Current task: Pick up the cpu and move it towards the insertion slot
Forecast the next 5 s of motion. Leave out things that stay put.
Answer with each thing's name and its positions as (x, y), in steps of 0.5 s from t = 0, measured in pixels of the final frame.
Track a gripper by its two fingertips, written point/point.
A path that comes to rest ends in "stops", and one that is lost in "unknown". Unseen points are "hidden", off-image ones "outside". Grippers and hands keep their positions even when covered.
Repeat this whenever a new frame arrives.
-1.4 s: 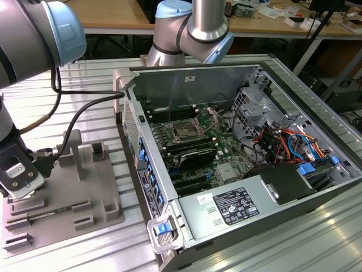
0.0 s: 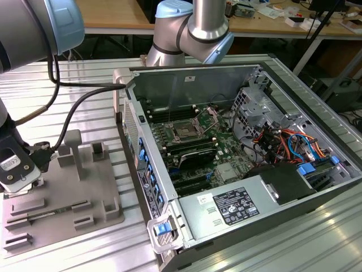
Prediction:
silver square CPU: (18, 186) (17, 186) (17, 185) (16, 184) (15, 183) (14, 181) (14, 180) (13, 179) (12, 177) (10, 175) (10, 174)
gripper: (37, 185)/(10, 191) (37, 185)/(10, 191) (37, 185)/(9, 191) (36, 184)/(9, 190) (35, 183)/(8, 189) (35, 182)/(7, 188) (34, 180)/(6, 186) (33, 178)/(4, 185) (32, 177)/(3, 183) (31, 176)/(2, 182) (30, 175)/(1, 181)

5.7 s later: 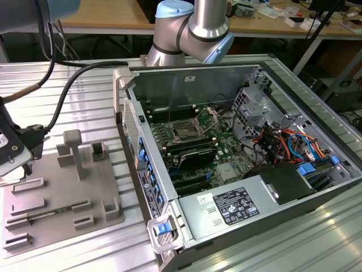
silver square CPU: (10, 174) (9, 173) (8, 172) (7, 170) (7, 170) (6, 169) (5, 168) (5, 167) stops
gripper: (30, 175)/(1, 181) (30, 174)/(0, 180) (29, 173)/outside (28, 171)/outside (28, 171)/outside (28, 170)/outside (27, 169)/outside (27, 168)/outside stops

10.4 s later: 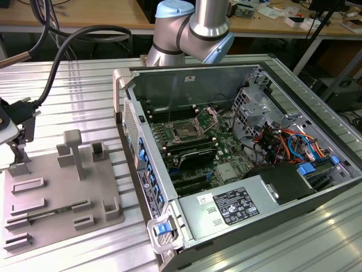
silver square CPU: (0, 158) (0, 157) (0, 155) (0, 154) (0, 153) (0, 152) (0, 151) (0, 150) (0, 149) (4, 148) (6, 145)
gripper: (22, 161)/outside (21, 160)/outside (21, 158)/outside (20, 157)/outside (20, 157)/outside (19, 156)/outside (19, 155)/outside (18, 153)/outside (18, 153)/outside (22, 153)/outside (33, 151)/(0, 157)

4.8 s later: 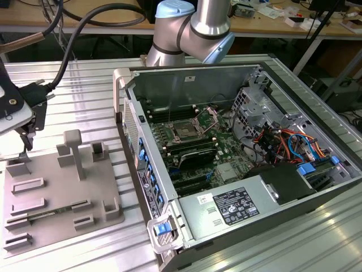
silver square CPU: (7, 147) (6, 143) (5, 140) (6, 138) (11, 137) (21, 135) (34, 133) (37, 132) (39, 131) (42, 130) (46, 128)
gripper: (30, 151)/outside (32, 148)/outside (29, 143)/outside (30, 143)/outside (35, 142)/(1, 148) (45, 141)/(12, 146) (55, 139)/(23, 144) (58, 139)/(26, 144) (58, 136)/(25, 142) (59, 135)/(26, 140) (65, 134)/(33, 139)

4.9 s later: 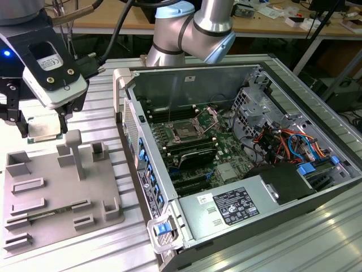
silver square CPU: (44, 128) (52, 127) (59, 126) (67, 125) (74, 124) (76, 123) (82, 122) (90, 121) (94, 120) (97, 120) (100, 120)
gripper: (64, 134)/(31, 139) (72, 133)/(41, 138) (82, 131)/(52, 136) (88, 131)/(58, 135) (90, 130)/(60, 135) (91, 129)/(61, 133) (98, 127)/(69, 132) (105, 126)/(76, 131) (109, 126)/(80, 130) (111, 125)/(83, 130) (115, 125)/(87, 129)

